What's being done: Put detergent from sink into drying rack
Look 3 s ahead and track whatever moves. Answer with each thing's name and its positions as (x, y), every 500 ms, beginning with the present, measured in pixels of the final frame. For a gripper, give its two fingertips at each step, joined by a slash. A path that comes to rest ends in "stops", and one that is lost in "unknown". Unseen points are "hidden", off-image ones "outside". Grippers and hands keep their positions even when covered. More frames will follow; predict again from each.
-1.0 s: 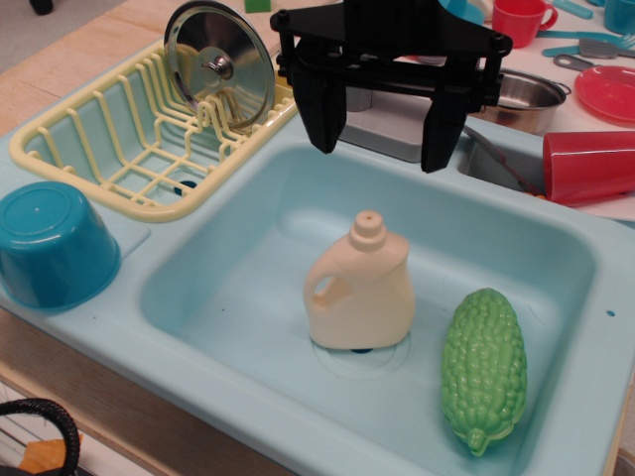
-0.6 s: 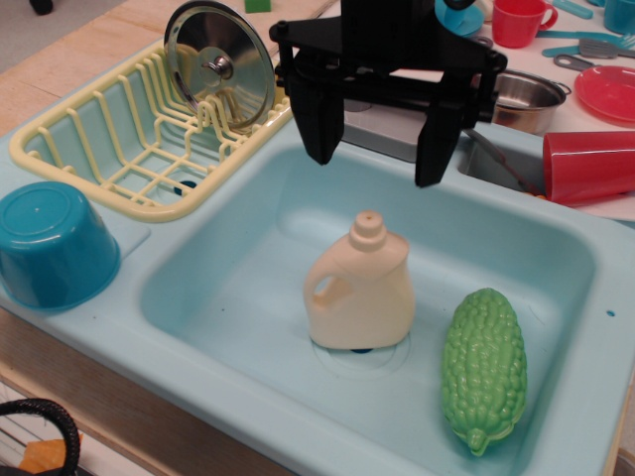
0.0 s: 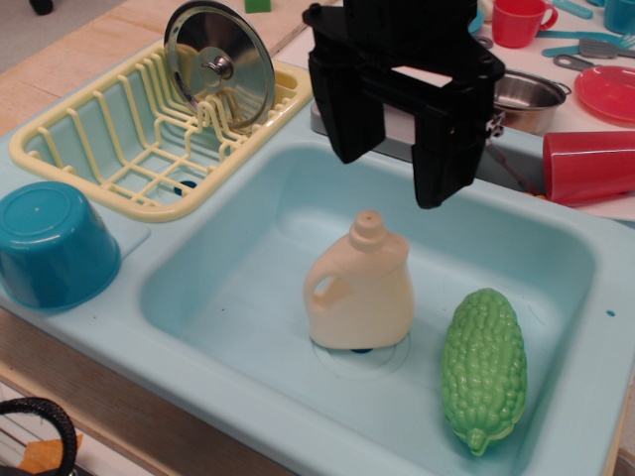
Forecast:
cream detergent bottle: (360, 290) (360, 290) (362, 291) (352, 277) (303, 122) (180, 72) (130, 181)
black robot gripper: (357, 157)/(440, 201) (349, 192)/(415, 243) (346, 245)/(405, 299) (336, 233)/(387, 273) (289, 75)/(339, 113) (170, 3)/(219, 36) (137, 16)/(199, 54)

